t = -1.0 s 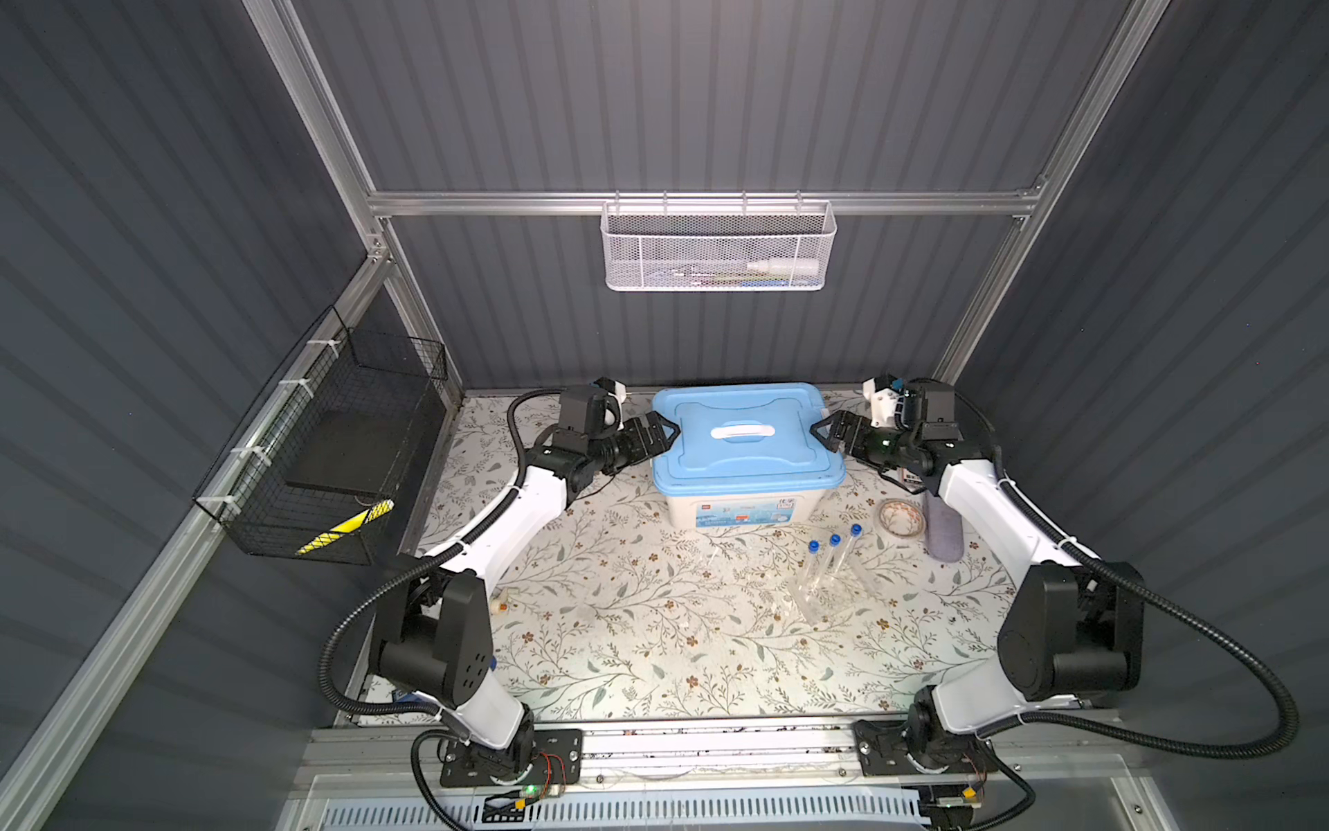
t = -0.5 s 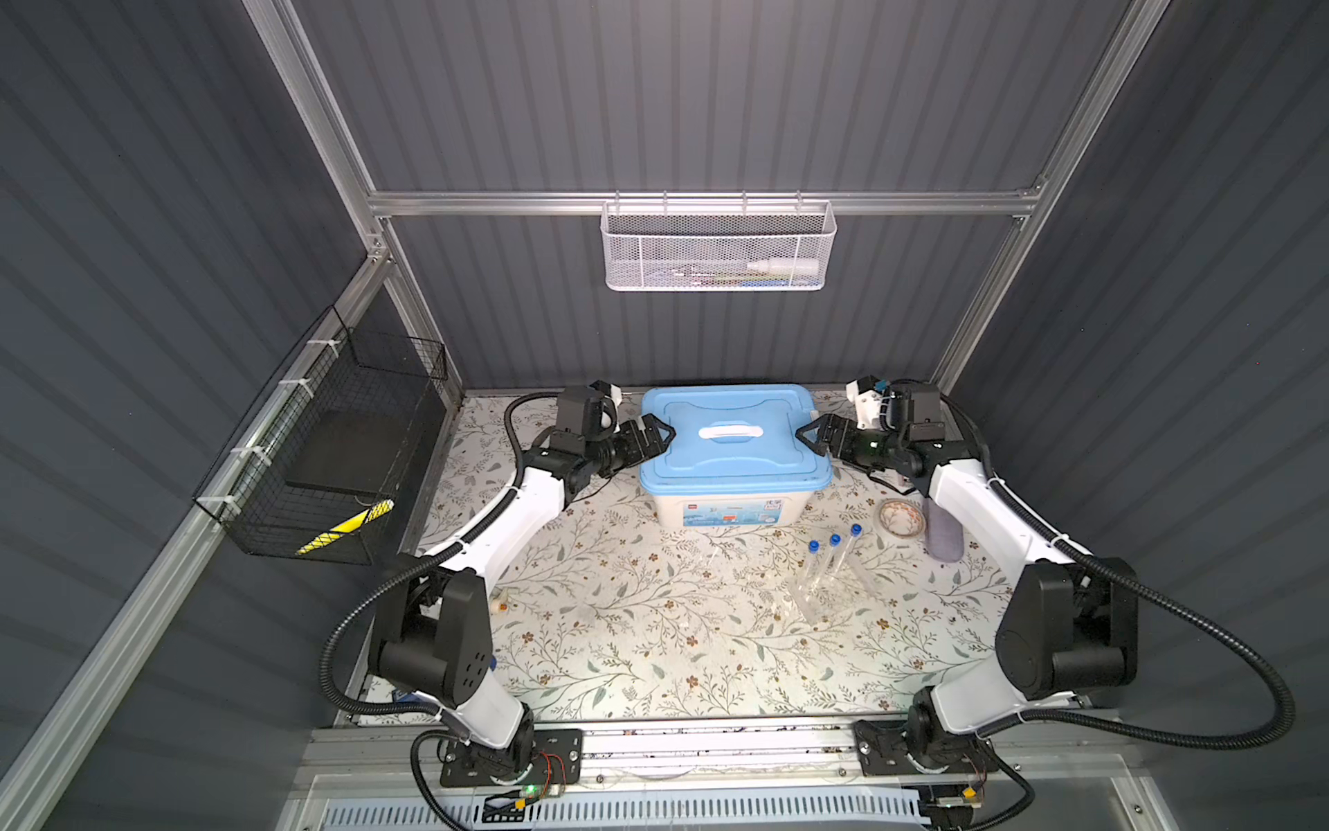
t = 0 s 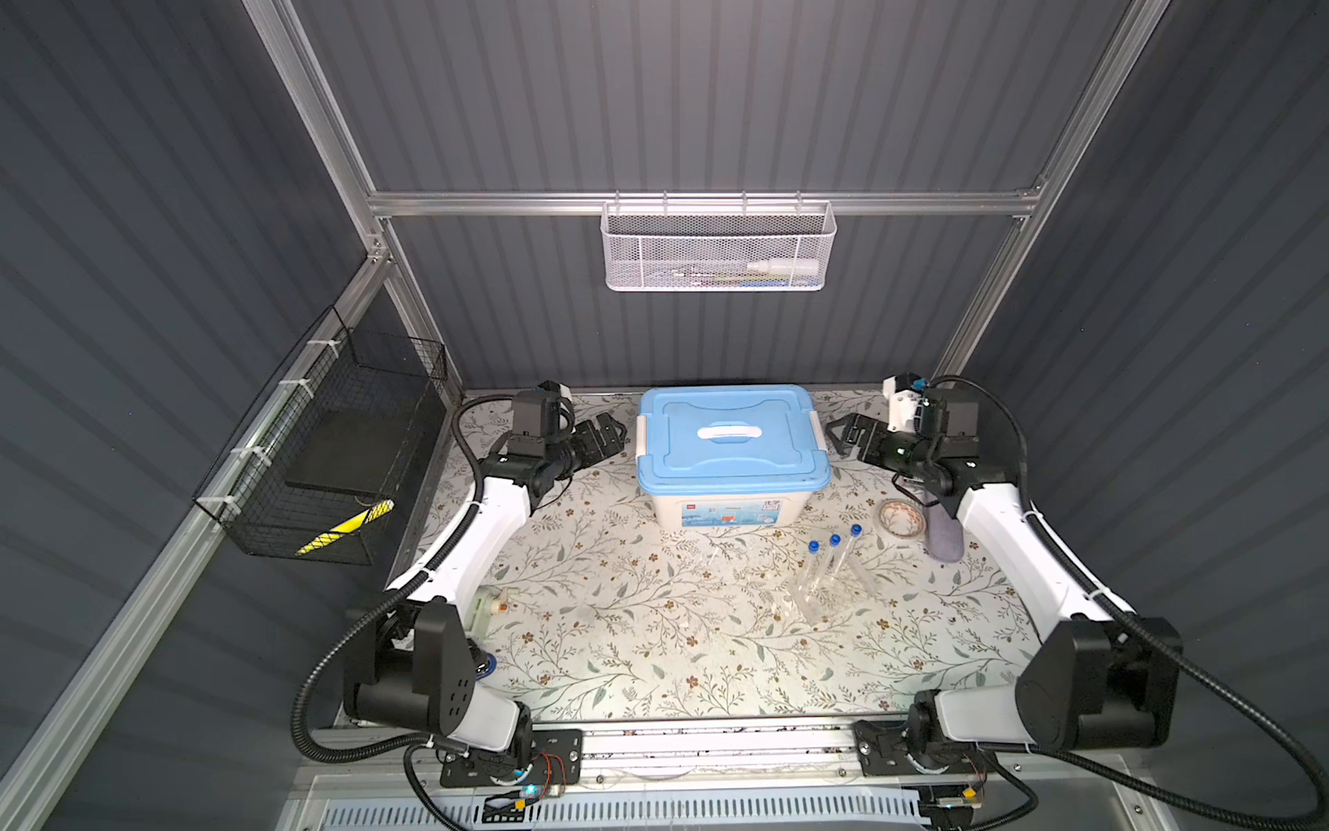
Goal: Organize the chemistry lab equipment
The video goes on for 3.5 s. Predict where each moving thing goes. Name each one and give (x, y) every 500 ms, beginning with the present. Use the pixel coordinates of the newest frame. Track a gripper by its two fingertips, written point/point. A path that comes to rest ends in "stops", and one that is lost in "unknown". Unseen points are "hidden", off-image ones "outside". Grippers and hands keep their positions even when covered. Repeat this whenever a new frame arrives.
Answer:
robot's left gripper: (584, 450)/(625, 430) (530, 476)/(579, 460) (504, 499)/(556, 487) (498, 504)/(549, 496) stops
robot's right gripper: (827, 428)/(867, 441) (869, 474)/(919, 487) (870, 496)/(920, 506) stops

